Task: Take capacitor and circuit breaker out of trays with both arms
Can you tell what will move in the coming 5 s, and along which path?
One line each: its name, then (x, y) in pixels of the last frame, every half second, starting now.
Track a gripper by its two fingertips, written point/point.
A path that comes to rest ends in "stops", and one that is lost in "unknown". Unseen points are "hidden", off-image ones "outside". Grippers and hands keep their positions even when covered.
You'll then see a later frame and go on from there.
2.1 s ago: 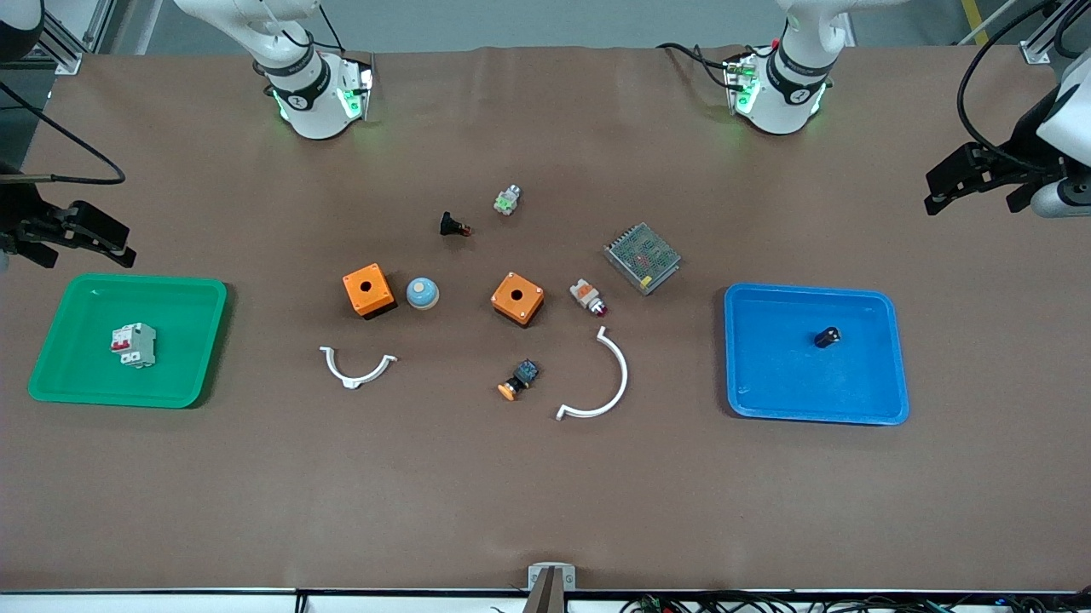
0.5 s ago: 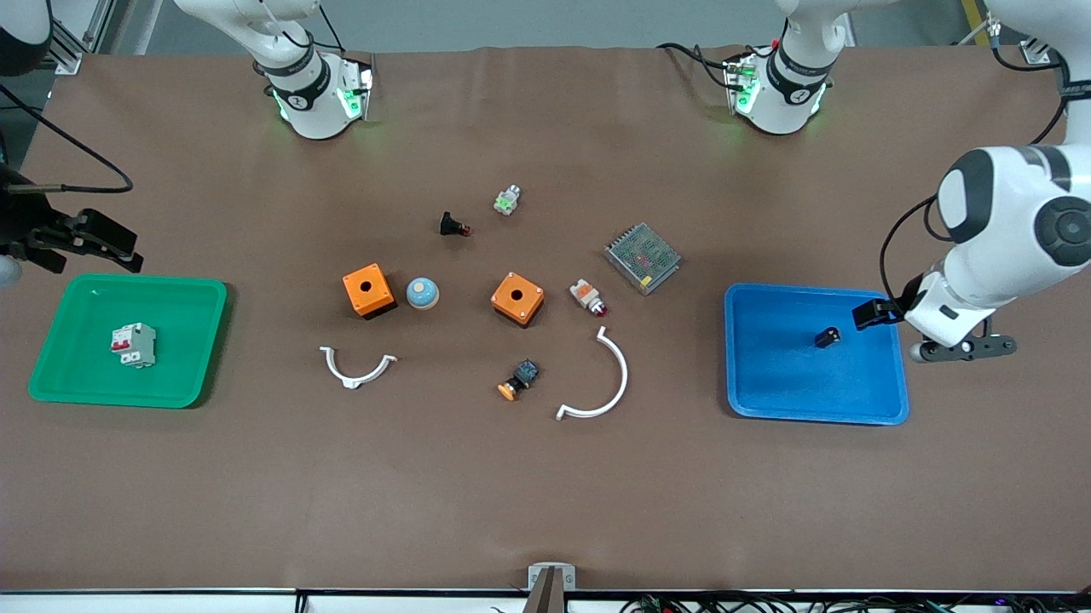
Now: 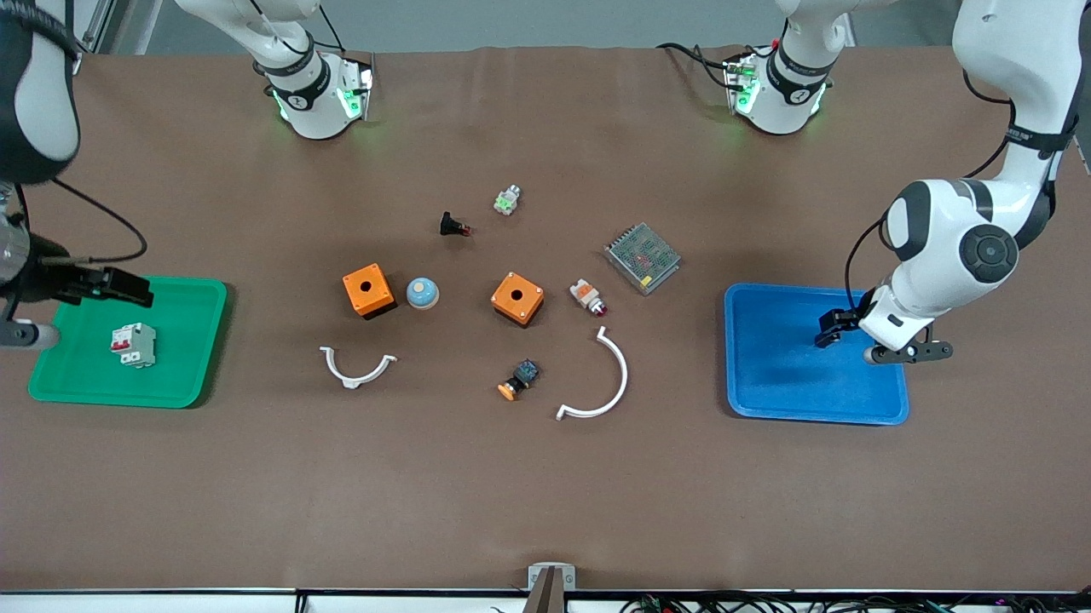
small black capacitor: (827, 337) (827, 337) (827, 337) (829, 338) (823, 348) (779, 357) (681, 351) (590, 337) hidden hidden hidden
white and red circuit breaker: (133, 344) (133, 344) (133, 344) (133, 344) (133, 344) (133, 344) (133, 344) (133, 344) (132, 344) (123, 341) (106, 331)
robot's left gripper: (827, 333)/(866, 330) (814, 337)/(849, 335) (813, 338)/(840, 336) (822, 342)/(838, 341) (825, 361)/(843, 360) (777, 371)/(795, 371) (678, 365)/(697, 364) (599, 350)/(616, 348) (572, 356)/(588, 353) (563, 365)/(593, 359) (603, 380)/(653, 368)
robot's right gripper: (83, 300)/(148, 302) (58, 352)/(119, 345) (52, 365)/(106, 350) (64, 368)/(113, 352) (105, 354)/(148, 341) (105, 356)/(147, 343) (108, 354)/(144, 343) (106, 352)/(140, 341) (116, 349)/(134, 344) (104, 345)/(123, 339) (73, 336)/(95, 330)

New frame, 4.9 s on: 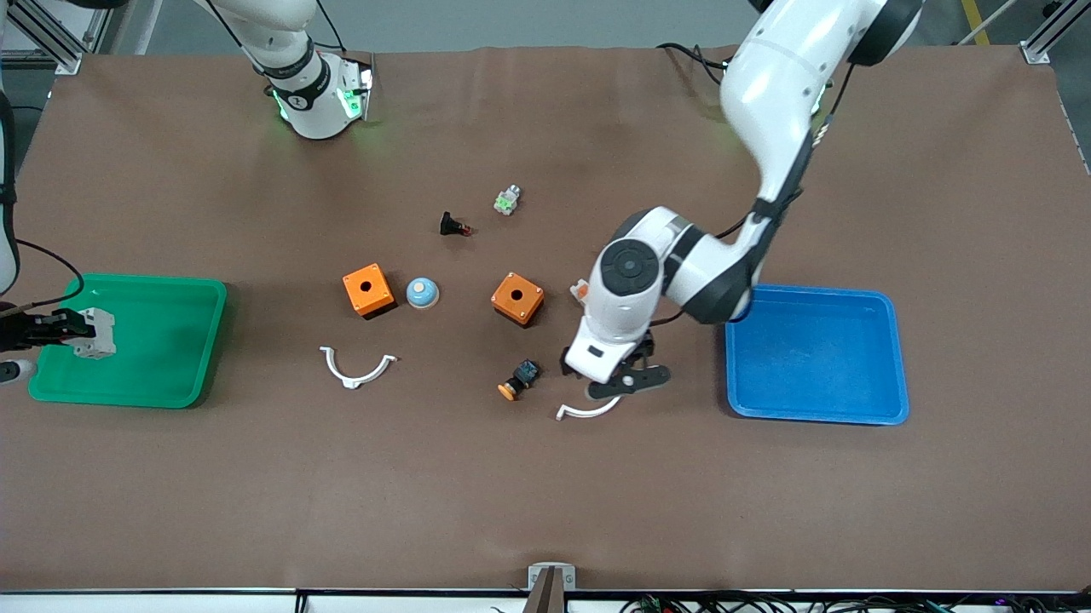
white and red circuit breaker: (92, 332) (156, 329) (294, 318) (393, 313) (422, 315) (434, 320) (447, 324) stops
robot's left gripper: (581, 375)/(629, 364) (719, 376)/(776, 355) (878, 288)/(952, 272) (962, 226)/(1044, 217) (983, 209)/(1063, 201) (965, 203)/(1042, 197) (950, 196)/(1023, 192) stops
robot's right gripper: (71, 339)/(93, 332) (129, 335)/(153, 330) (276, 321)/(300, 319) (392, 308)/(413, 308) (428, 314)/(448, 315) (442, 320)/(462, 321) (436, 324)/(455, 326) (438, 326)/(457, 327) (429, 323)/(466, 327) (364, 235)/(420, 240) (210, 211)/(271, 209)

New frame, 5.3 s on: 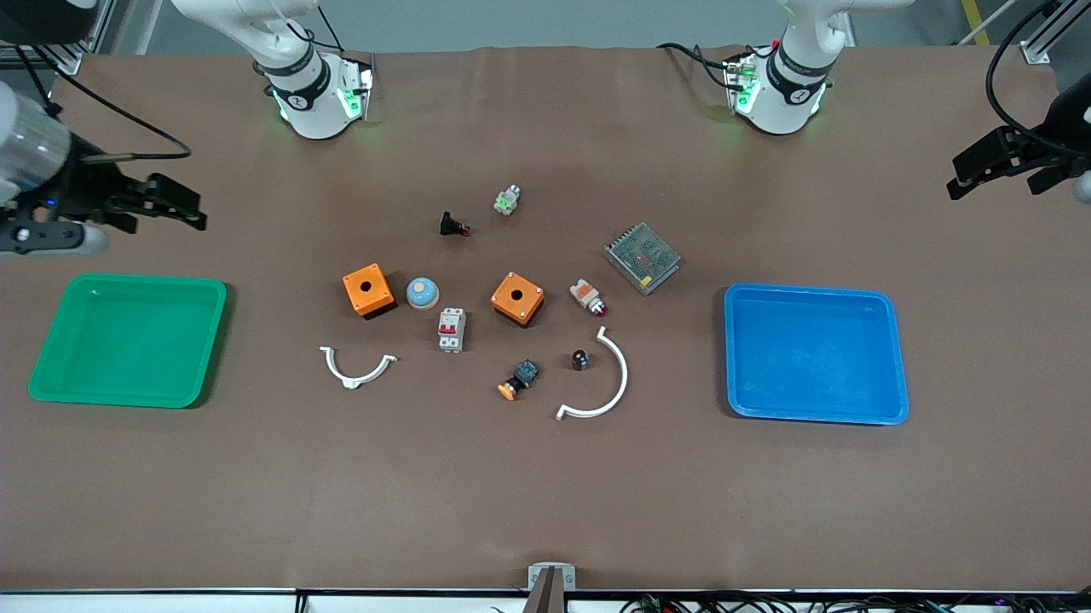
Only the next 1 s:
robot's right gripper: (139, 227)/(203, 224) (106, 238)/(175, 235) (108, 242)/(177, 240)

